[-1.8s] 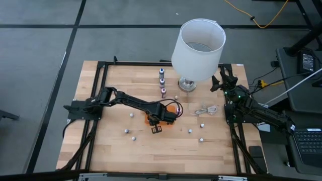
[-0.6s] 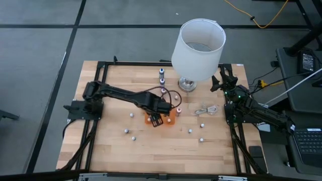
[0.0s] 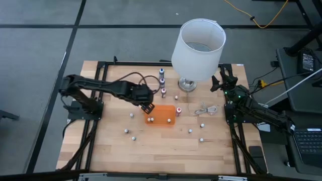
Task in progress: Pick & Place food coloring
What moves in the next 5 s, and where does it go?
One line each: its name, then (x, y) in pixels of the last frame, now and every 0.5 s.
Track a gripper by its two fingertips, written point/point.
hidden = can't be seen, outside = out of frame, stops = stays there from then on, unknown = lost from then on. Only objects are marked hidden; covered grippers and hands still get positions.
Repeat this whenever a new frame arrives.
robot's left gripper: (142, 100)/(148, 104) (130, 110)/(135, 113) (131, 113)/(137, 117) (130, 113)/(136, 117) (131, 113)/(136, 116) (131, 114)/(133, 116) (132, 115)/(133, 116) (135, 114)/(136, 116) (147, 117)/(148, 119) (156, 117)/(156, 119) (158, 118)/(158, 120)

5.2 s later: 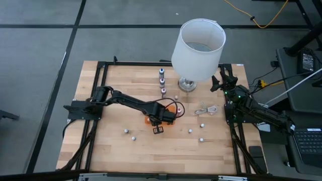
robot's left gripper: (156, 118)/(157, 120) (156, 118)/(157, 121) (156, 118)/(156, 121) (155, 116)/(156, 120) (155, 111)/(157, 115) (144, 114)/(149, 119) (131, 122)/(138, 126) (128, 126)/(134, 129) (125, 129)/(132, 132) (124, 131)/(128, 133) (124, 132)/(126, 134)

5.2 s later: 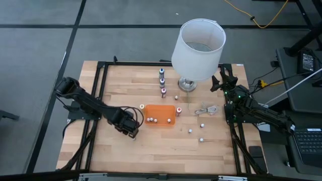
robot's left gripper: (125, 130)/(127, 131) (131, 122)/(133, 124) (146, 118)/(147, 120) (156, 119)/(157, 121) (157, 118)/(158, 121) (158, 119)/(158, 121) (158, 120)/(159, 122) (159, 120)/(159, 122) (158, 120)/(158, 123) (157, 120)/(158, 124) (156, 116)/(157, 121)

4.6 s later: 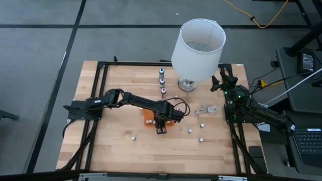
robot's left gripper: (158, 119)/(158, 124) (156, 114)/(157, 120) (147, 115)/(151, 119) (131, 127)/(136, 131) (131, 134)/(136, 136) (129, 136)/(135, 138) (131, 137)/(136, 140) (133, 138)/(134, 139) (137, 132)/(139, 133) (148, 122)/(149, 124) (150, 116)/(151, 118)

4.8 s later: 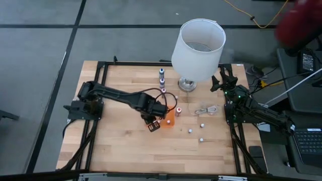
robot's left gripper: (149, 118)/(150, 119) (152, 116)/(153, 118) (153, 118)/(154, 120) (154, 118)/(154, 120) (153, 118)/(154, 121) (154, 117)/(155, 120) (153, 109)/(156, 115) (144, 100)/(149, 105) (139, 102)/(144, 106) (139, 104)/(144, 109) (140, 105)/(144, 109)

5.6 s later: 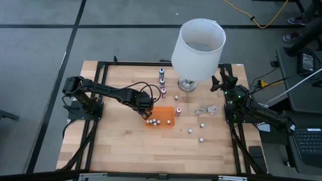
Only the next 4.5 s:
robot's left gripper: (140, 107)/(143, 109) (136, 105)/(138, 107) (142, 102)/(144, 105) (147, 105)/(150, 109) (150, 111)/(152, 114) (148, 113)/(150, 117) (147, 115)/(150, 118) (145, 111)/(149, 116) (142, 95)/(148, 101) (138, 77)/(145, 81)

